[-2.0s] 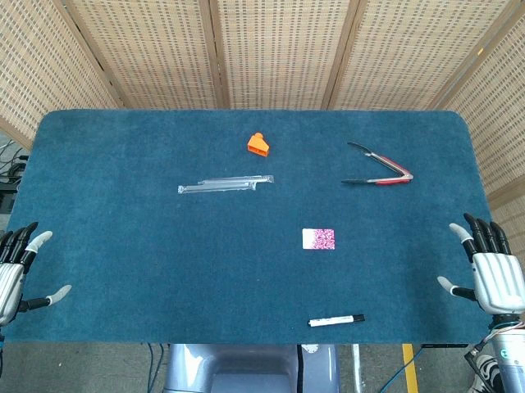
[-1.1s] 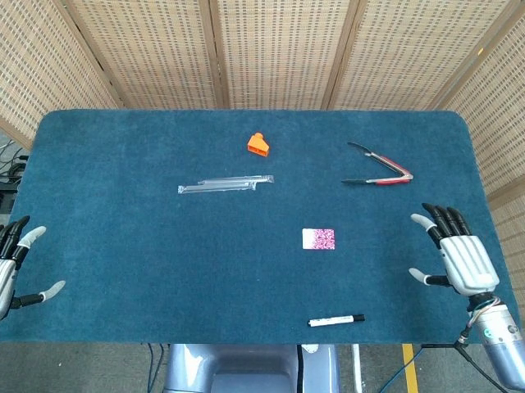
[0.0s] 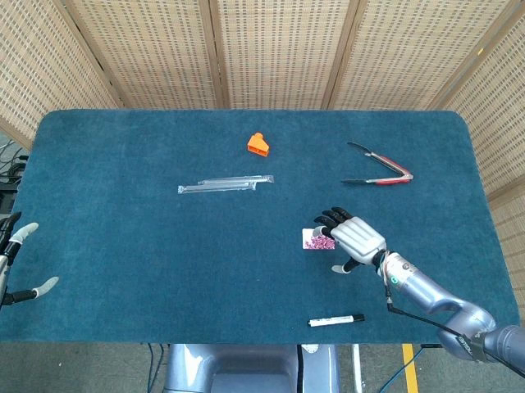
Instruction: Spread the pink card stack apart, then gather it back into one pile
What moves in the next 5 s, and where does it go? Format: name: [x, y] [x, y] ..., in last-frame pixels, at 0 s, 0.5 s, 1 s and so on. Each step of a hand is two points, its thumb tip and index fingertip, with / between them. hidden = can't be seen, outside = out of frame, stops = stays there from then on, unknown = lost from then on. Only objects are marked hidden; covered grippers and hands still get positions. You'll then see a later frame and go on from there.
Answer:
pink patterned card: [318, 239] [318, 239] [318, 239] [322, 238] [334, 238] [343, 237] [343, 237] [344, 236] [352, 235] [364, 232] [364, 232]
right robot hand: [332, 268]/[313, 234] [329, 270]/[314, 237] [333, 271]/[317, 240] [341, 271]/[324, 241] [357, 270]/[339, 240] [371, 266]/[354, 238] [366, 264]/[348, 235] [361, 267]/[344, 240] [370, 264]/[353, 237] [378, 262]/[362, 234] [361, 264]/[344, 236]

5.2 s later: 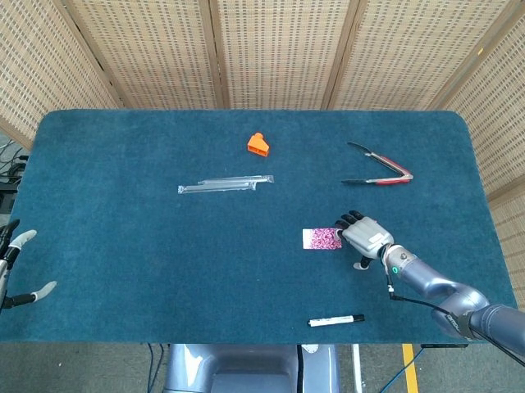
pink patterned card: [325, 238] [326, 239] [329, 241] [334, 244] [334, 244] [335, 245] [340, 250] [346, 257] stops
right robot hand: [354, 265]/[337, 237] [347, 267]/[329, 241] [353, 271]/[335, 244] [363, 278]/[345, 249] [361, 276]/[342, 248] [356, 276]/[337, 249] [362, 281]/[343, 254] [372, 290]/[354, 262] [374, 288]/[353, 260] [373, 286]/[353, 259] [376, 289]/[357, 261]

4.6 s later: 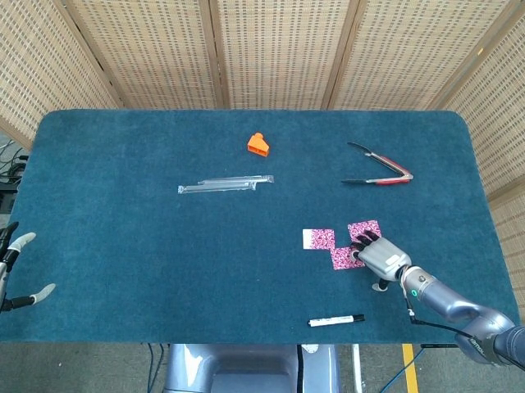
right robot hand: [372, 286]/[354, 259] [377, 290]/[358, 262] [375, 290]/[358, 261] [365, 259]/[352, 234] [366, 247]/[355, 224] [369, 240]/[360, 217] [376, 240]/[368, 217] stops

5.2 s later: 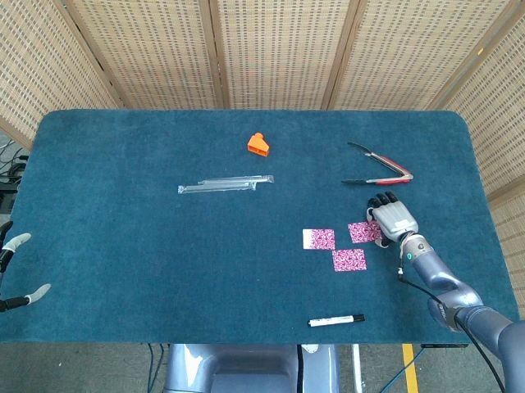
pink patterned card: [364, 232] [366, 231] [362, 232] [355, 234] [348, 237] [345, 245] [350, 258] [351, 260] [350, 259] stops
right robot hand: [376, 241]/[369, 220] [377, 240]/[370, 220] [373, 241]/[367, 221] [366, 244]/[361, 223] [357, 246]/[353, 226] [355, 253]/[350, 233] [361, 267]/[356, 245] [362, 269]/[356, 248] [361, 267]/[355, 247] [360, 266]/[353, 244] [358, 263]/[348, 235]

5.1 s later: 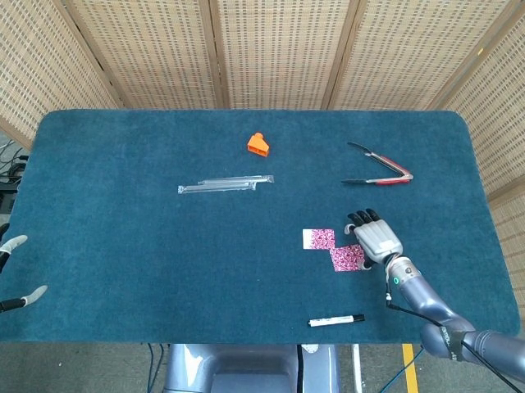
left robot hand: [47, 287]/[27, 237] [45, 287]/[25, 237] [41, 288]/[21, 239] [38, 289]/[18, 239] [38, 289]/[16, 240] stops
right robot hand: [358, 262]/[347, 233] [335, 254]/[325, 224] [325, 251]/[317, 222] [326, 251]/[318, 223] [326, 248]/[319, 220] [329, 243]/[320, 215] [326, 248]/[317, 221] [326, 247]/[318, 221] stops

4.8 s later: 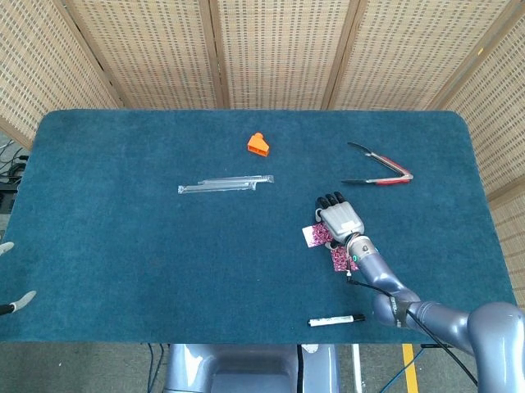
pink patterned card: [319, 234] [319, 234] [319, 234] [319, 234] [320, 234] [320, 234] [320, 234] [319, 234] [318, 234] [321, 233] [338, 245]
right robot hand: [325, 244]/[317, 220] [325, 244]/[319, 221] [326, 244]/[320, 221] [327, 244]/[321, 221] [329, 244]/[322, 222] [328, 244]/[321, 222] [327, 243]/[321, 222] [327, 243]/[321, 222] [325, 243]/[320, 221] [329, 242]/[324, 220] [346, 256]/[341, 232]

